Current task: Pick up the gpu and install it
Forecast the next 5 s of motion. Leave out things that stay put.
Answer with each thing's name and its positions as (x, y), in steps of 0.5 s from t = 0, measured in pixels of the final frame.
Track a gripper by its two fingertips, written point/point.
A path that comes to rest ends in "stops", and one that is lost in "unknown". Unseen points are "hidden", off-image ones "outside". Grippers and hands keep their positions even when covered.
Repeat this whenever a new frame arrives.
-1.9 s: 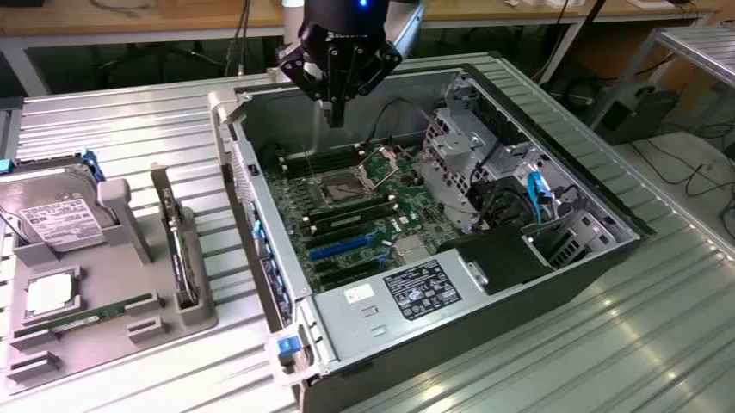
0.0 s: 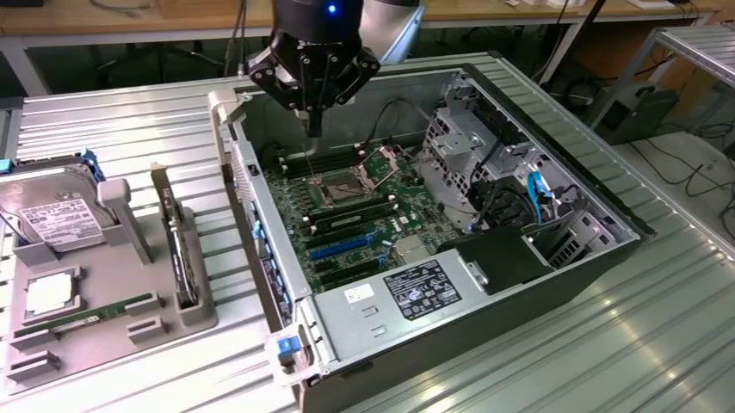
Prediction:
gripper: (313, 132)/(312, 132) (301, 142)/(301, 142) (295, 155)/(294, 155) (288, 168)/(287, 168) (272, 178)/(271, 178) (253, 186)/(252, 186) (230, 194)/(229, 194) (206, 201)/(205, 201) (178, 210)/(178, 210) (160, 219)/(159, 219) (158, 218)/(157, 218)

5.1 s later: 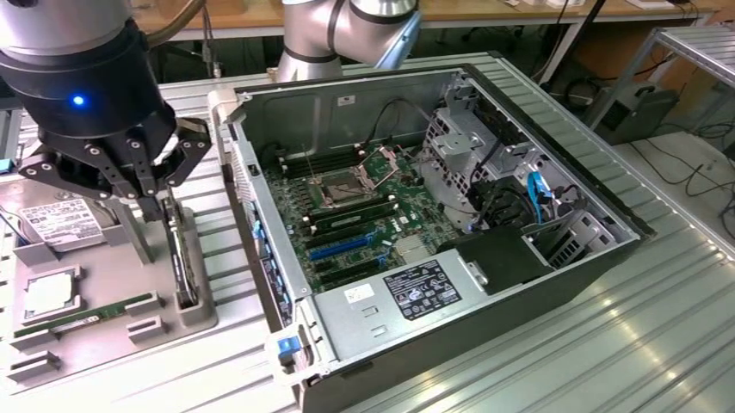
gripper: (157, 216)/(157, 216) (156, 203)/(155, 203) (156, 202)/(155, 203) (156, 202)/(155, 203) (156, 202)/(155, 203) (168, 201)/(144, 206) (173, 207)/(144, 213) (177, 218)/(150, 223) (179, 225)/(151, 231) stops

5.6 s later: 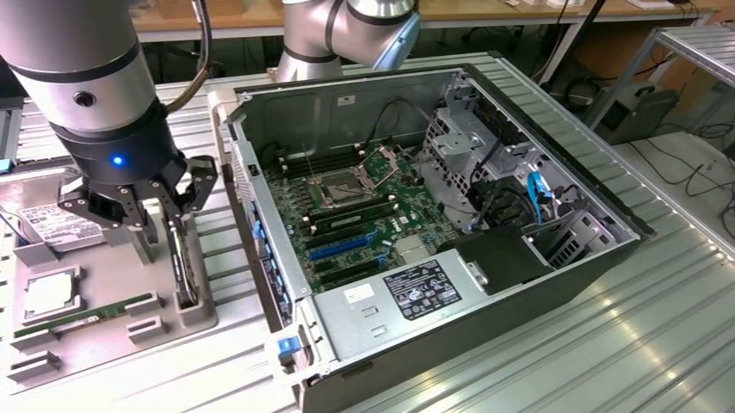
gripper: (182, 232)/(157, 238) (184, 236)/(159, 243) (185, 241)/(161, 247) (188, 242)/(164, 249) (188, 241)/(165, 247) (189, 244)/(167, 250) (190, 246)/(167, 252) (190, 248)/(168, 254) stops

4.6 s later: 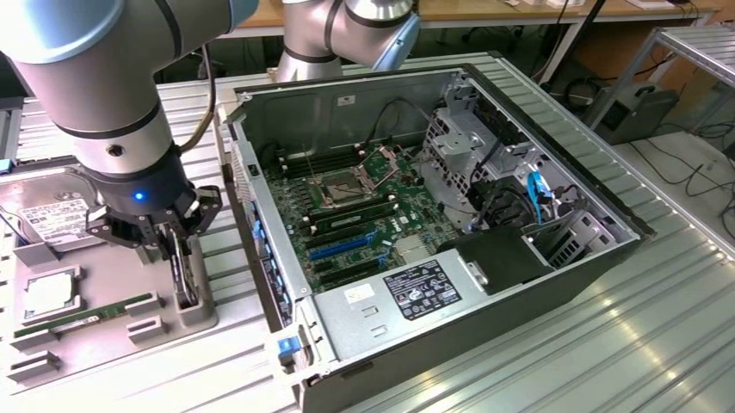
graphics card: (176, 250) (175, 251) (175, 251) (175, 250) (174, 247) (172, 241) (170, 235) (168, 226) (167, 213) (166, 200) (164, 186)
gripper: (189, 251)/(168, 256) (186, 251)/(172, 255) (186, 252)/(172, 255) (187, 251)/(173, 255) (187, 251)/(173, 255) (186, 247)/(171, 251) (182, 238)/(168, 242) (178, 227)/(163, 230) (173, 214)/(157, 217) (171, 198)/(154, 202) (172, 181)/(155, 185)

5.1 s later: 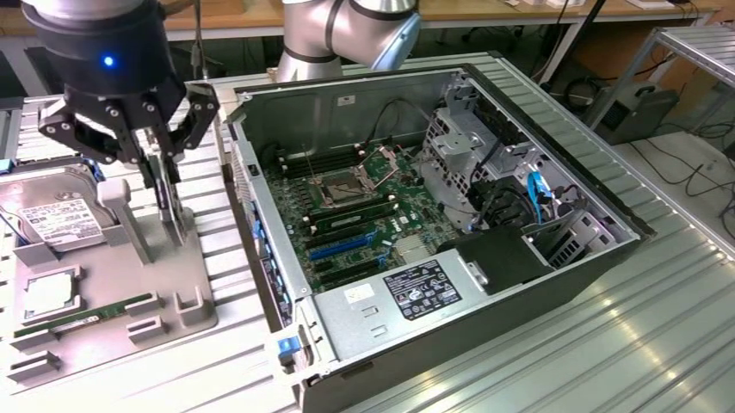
graphics card: (164, 184) (177, 157) (194, 136) (223, 122) (252, 116) (282, 116) (308, 118) (331, 120) (352, 124) (370, 128) (382, 136)
gripper: (173, 178)/(155, 182) (182, 154)/(163, 157) (197, 132)/(178, 136) (228, 108)/(209, 111) (251, 104)/(233, 106) (286, 99)/(269, 101) (309, 99)/(293, 101) (329, 102)/(314, 103) (351, 107)/(337, 109) (374, 115)/(361, 117) (392, 123)/(380, 125)

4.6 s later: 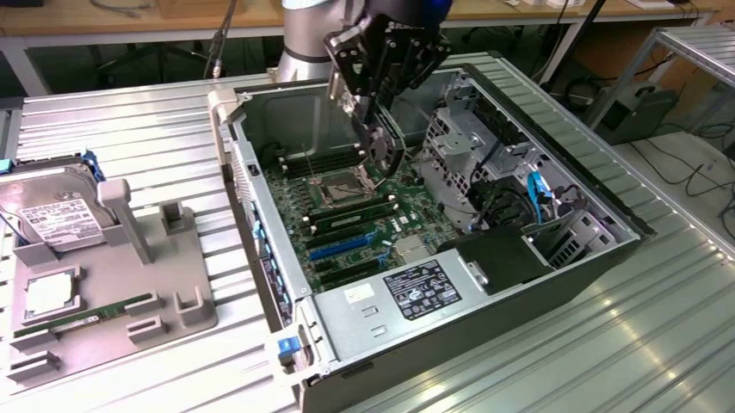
graphics card: (373, 130) (384, 137) (388, 140) (388, 140) (388, 140) (388, 140) (388, 139) (386, 139) stops
gripper: (378, 116)/(365, 118) (394, 125)/(381, 127) (394, 130)/(382, 132) (394, 130)/(382, 132) (394, 130)/(382, 132) (394, 131)/(382, 133) (394, 131)/(382, 134) (393, 131)/(383, 136) stops

